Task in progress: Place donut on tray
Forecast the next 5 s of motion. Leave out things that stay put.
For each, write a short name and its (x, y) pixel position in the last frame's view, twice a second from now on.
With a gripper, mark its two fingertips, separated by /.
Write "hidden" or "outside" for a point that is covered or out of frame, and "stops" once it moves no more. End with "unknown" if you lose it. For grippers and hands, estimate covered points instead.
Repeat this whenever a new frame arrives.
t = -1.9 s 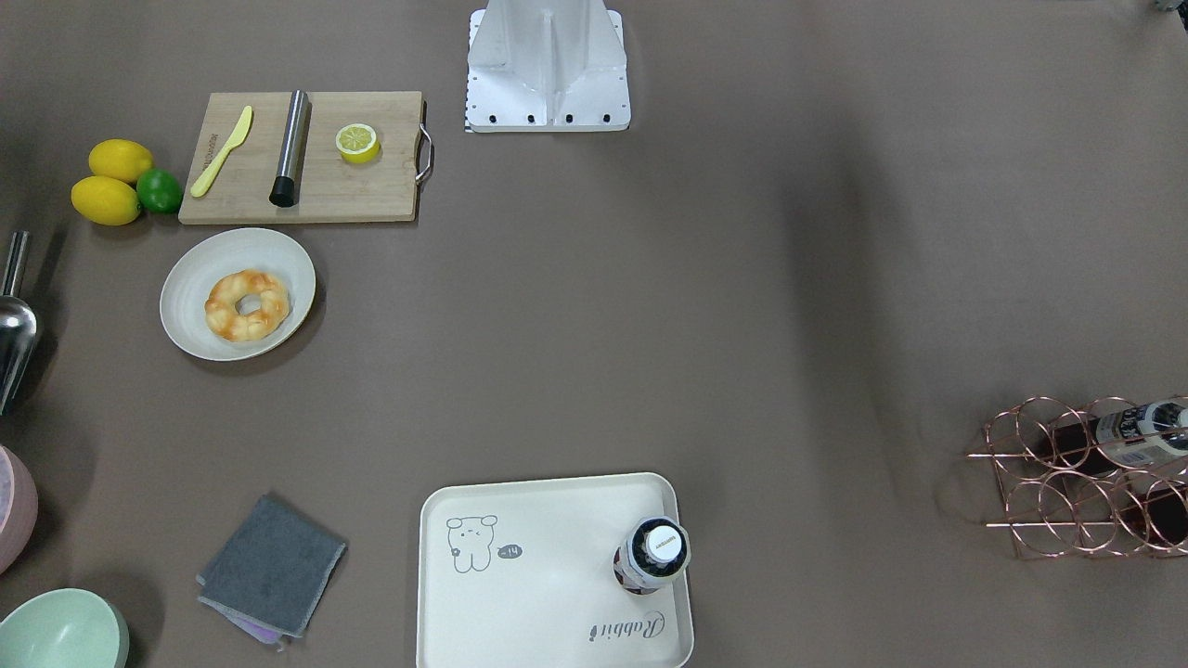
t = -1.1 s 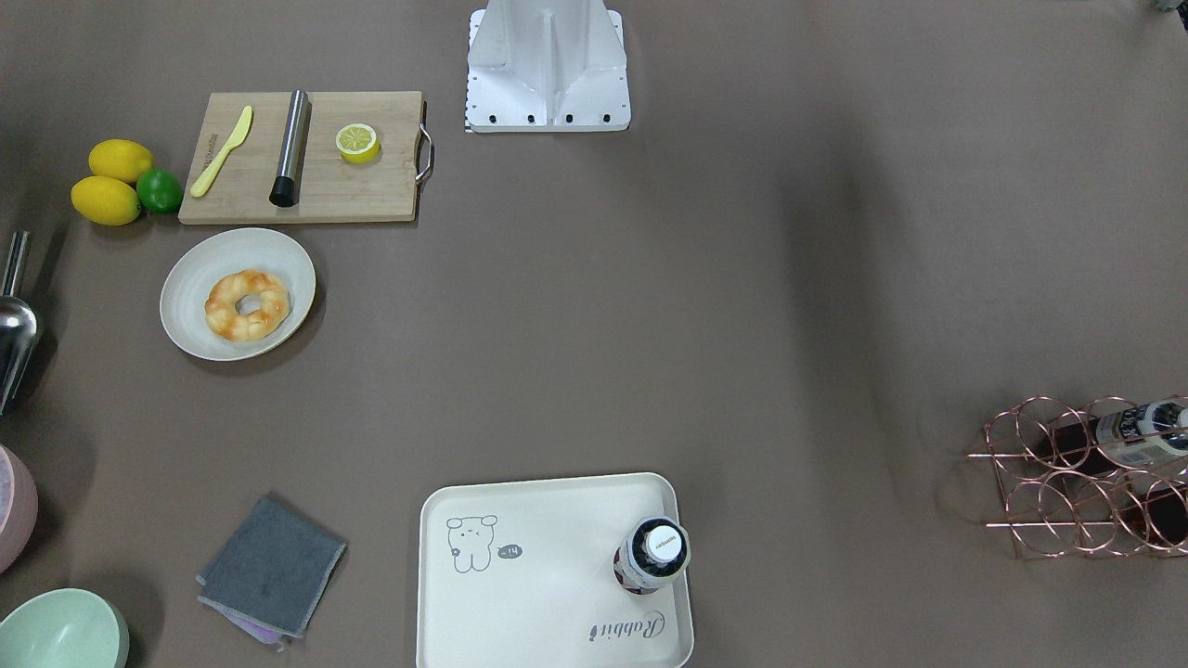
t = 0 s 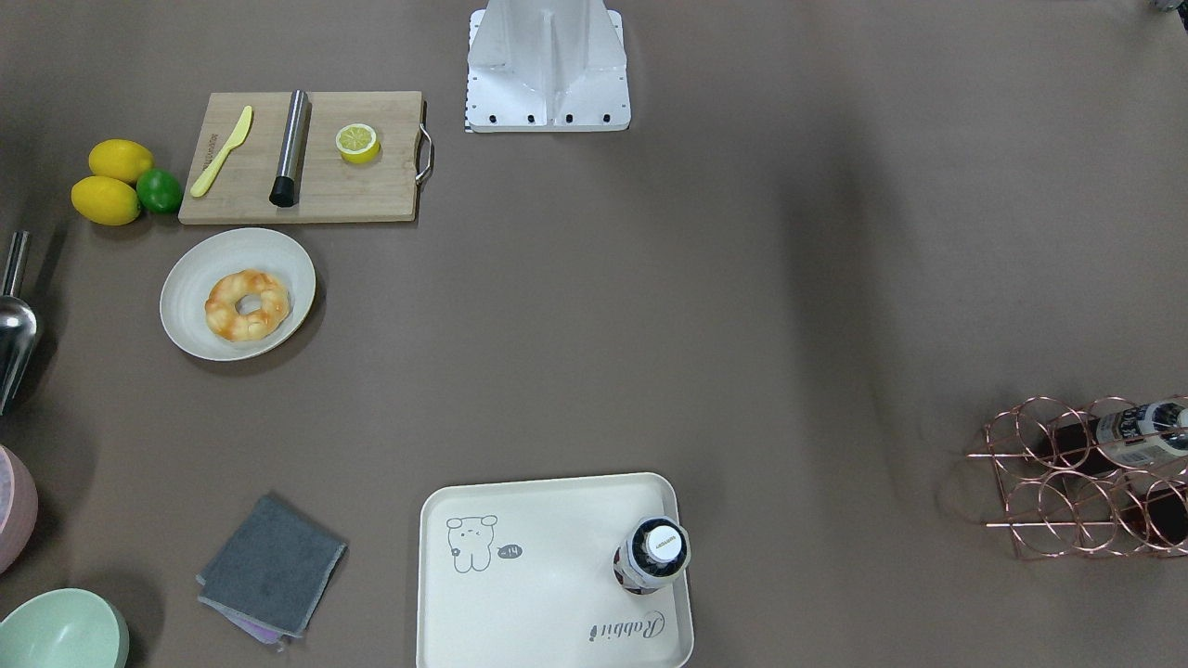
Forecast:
round white plate: (238, 293) (238, 293) (238, 293) (238, 293) (238, 293) (238, 293) (238, 293) (238, 293) (239, 293) (283, 301) (328, 309)
golden donut: (247, 306) (247, 306) (247, 306) (247, 306) (247, 306) (247, 306) (247, 306) (247, 306) (248, 306) (292, 314) (335, 322)
black robot gripper: outside outside outside outside outside (160, 256)/(163, 282) (172, 269)/(174, 291) (186, 283)/(186, 299) (200, 297)/(198, 308) (235, 298)/(232, 308) (270, 298)/(266, 308)

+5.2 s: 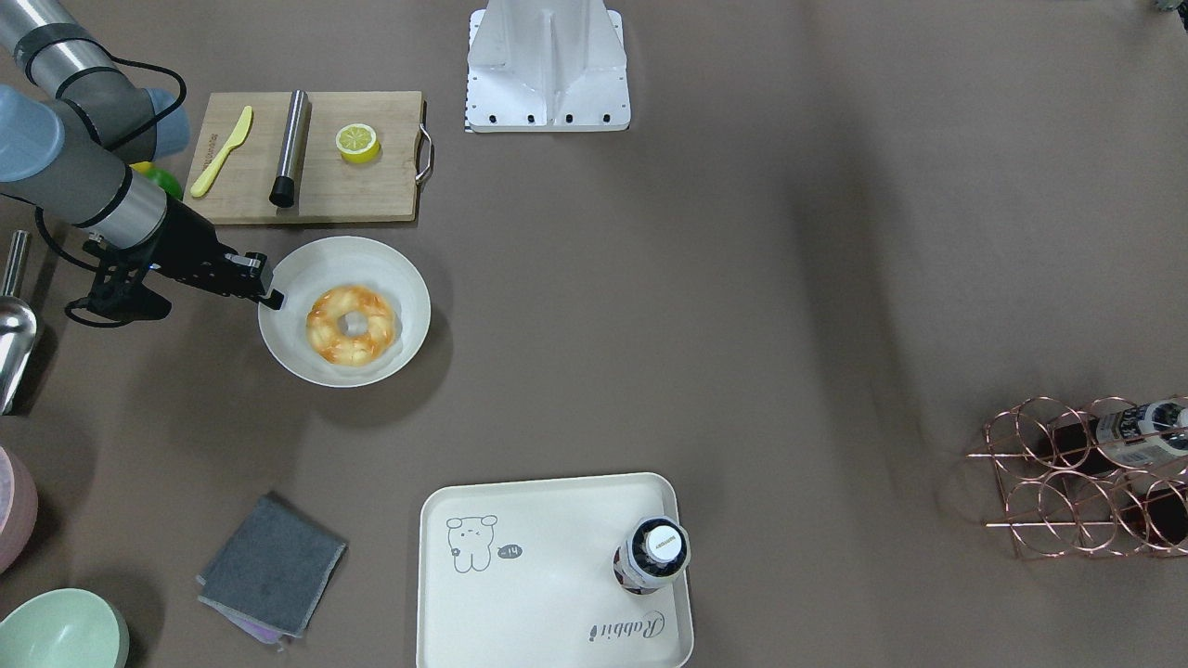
round white plate: (343, 312) (387, 391) (430, 471) (471, 545) (493, 562) (515, 578) stops
golden donut: (351, 325) (393, 405) (436, 485) (477, 560) (497, 577) (517, 595) stops
black robot gripper: (282, 299)/(278, 308) (323, 372)/(318, 381) (365, 445)/(358, 454) (405, 513)/(397, 523) (429, 529)/(421, 538) (454, 545)/(444, 554) (478, 548)/(463, 557) (425, 537)/(410, 546) (330, 518)/(317, 527) outside outside

